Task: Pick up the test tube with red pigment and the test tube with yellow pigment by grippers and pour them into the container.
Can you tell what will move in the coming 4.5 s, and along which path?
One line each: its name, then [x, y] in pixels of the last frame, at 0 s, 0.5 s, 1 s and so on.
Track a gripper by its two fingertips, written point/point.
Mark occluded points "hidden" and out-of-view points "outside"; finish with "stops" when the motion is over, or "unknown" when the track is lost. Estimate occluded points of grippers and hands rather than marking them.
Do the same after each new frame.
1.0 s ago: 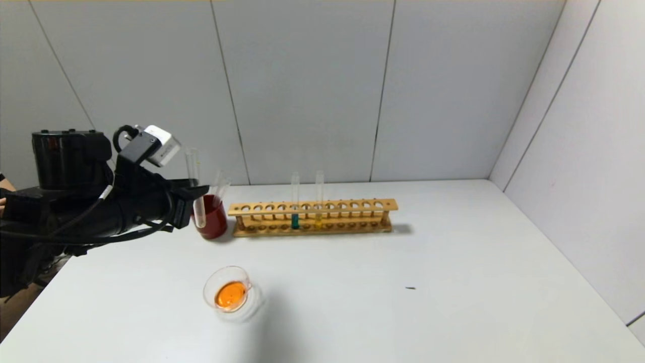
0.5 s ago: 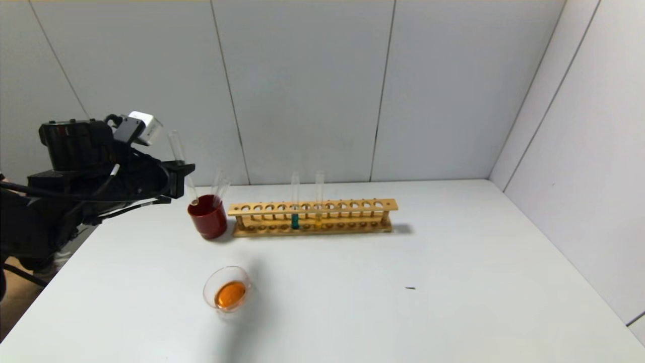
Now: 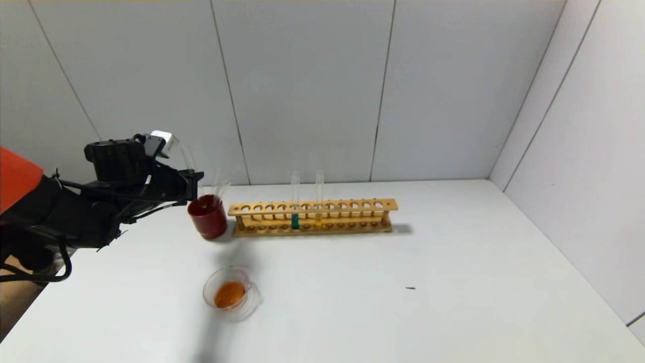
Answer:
clear glass test tube: [195, 177] [199, 191] [211, 200] stops
robot's left gripper: [194, 169]/[199, 170] [198, 182]/[203, 183] [195, 184]/[210, 187] [177, 163]/[213, 170] [128, 110]/[178, 119] outside/[17, 91] outside outside outside outside

